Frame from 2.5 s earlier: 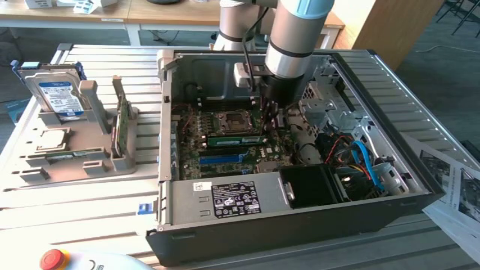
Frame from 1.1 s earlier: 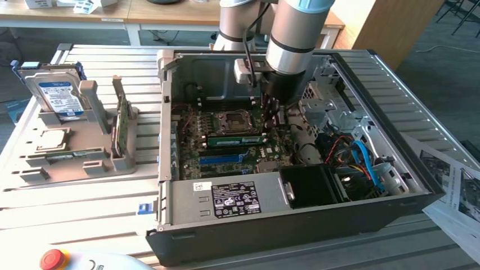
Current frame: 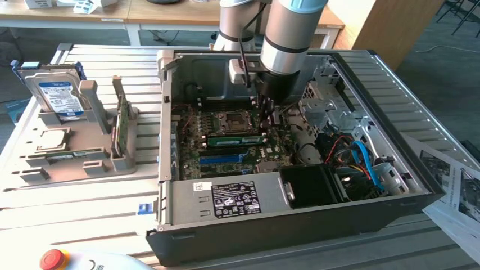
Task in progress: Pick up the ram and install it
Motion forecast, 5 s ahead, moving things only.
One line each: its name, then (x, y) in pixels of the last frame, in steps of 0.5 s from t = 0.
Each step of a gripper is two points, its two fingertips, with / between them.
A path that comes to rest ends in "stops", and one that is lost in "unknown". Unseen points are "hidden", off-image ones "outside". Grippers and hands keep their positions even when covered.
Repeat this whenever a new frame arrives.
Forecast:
gripper: (260, 132)/(260, 132) (256, 131)/(256, 131) (253, 131)/(253, 131) (249, 132)/(249, 132) (244, 132)/(244, 132) (240, 132)/(240, 132) (240, 132)/(240, 132) (239, 133)/(239, 133) (237, 133)/(237, 133) (235, 133)/(235, 133) (233, 133)/(233, 134)

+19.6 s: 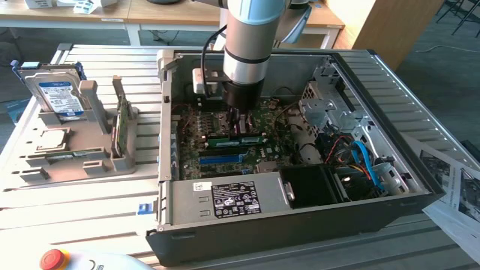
gripper: (232, 139)/(232, 140) (232, 139)/(232, 140) (232, 139)/(232, 139) (232, 137)/(232, 137) (233, 135)/(233, 135) (233, 132)/(233, 132) (233, 130)/(233, 130) (234, 128)/(234, 128) (234, 126)/(234, 127) stops

